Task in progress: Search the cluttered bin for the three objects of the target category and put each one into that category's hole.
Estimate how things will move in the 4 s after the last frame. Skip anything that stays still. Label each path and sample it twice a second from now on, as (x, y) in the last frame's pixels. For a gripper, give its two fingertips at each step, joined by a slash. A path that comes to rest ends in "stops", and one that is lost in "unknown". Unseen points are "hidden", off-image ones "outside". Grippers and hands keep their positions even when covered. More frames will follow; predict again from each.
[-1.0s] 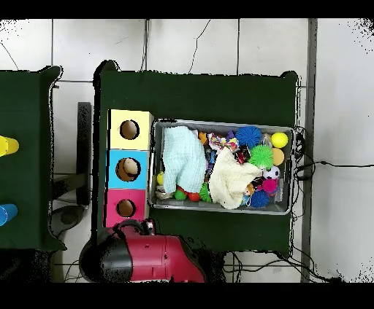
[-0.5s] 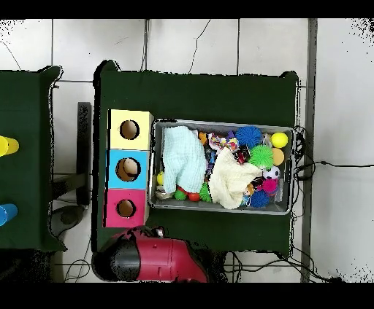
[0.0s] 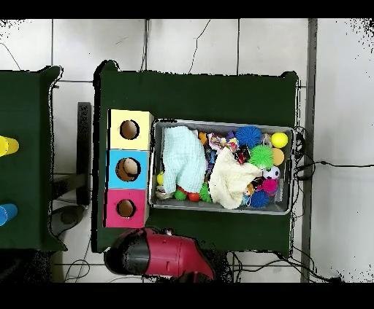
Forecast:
gripper: (158, 233)/(170, 232) (162, 229)/(174, 228) (168, 218)/(180, 217) (173, 203)/(184, 203) (171, 189)/(183, 188) (167, 174)/(178, 173) (168, 161)/(179, 160) stops

